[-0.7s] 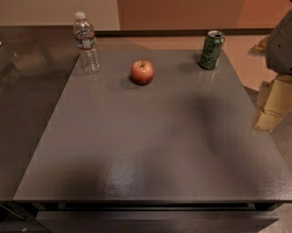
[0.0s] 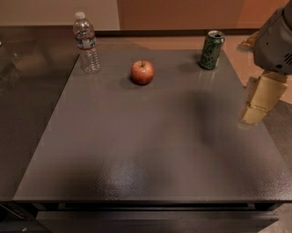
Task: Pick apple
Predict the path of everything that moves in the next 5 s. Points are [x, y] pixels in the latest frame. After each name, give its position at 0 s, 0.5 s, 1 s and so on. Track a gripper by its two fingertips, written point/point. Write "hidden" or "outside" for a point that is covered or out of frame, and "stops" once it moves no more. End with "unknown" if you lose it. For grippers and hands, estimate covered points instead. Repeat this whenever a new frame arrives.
red apple: [143, 72] [143, 72] [143, 72] [143, 72] [143, 72] [143, 72] [143, 72] [143, 72] [143, 72] [143, 67] [146, 58]
robot gripper: [245, 126]/[239, 48] [217, 116]/[218, 46] [192, 108]/[199, 48] [170, 102]/[182, 52] [151, 96]/[163, 56] [140, 90]/[151, 57] [134, 88]/[144, 59] [133, 87]/[142, 61] [138, 86]/[144, 63] [140, 81]/[145, 58] [143, 73]/[147, 50]

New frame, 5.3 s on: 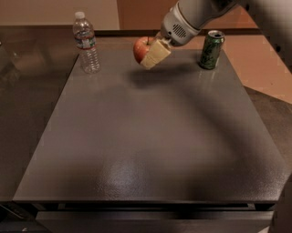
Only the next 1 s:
red apple: [147, 51] [150, 43] [152, 37]
robot gripper: [146, 68]/[149, 43] [149, 61]/[152, 34] [153, 56]/[155, 28]

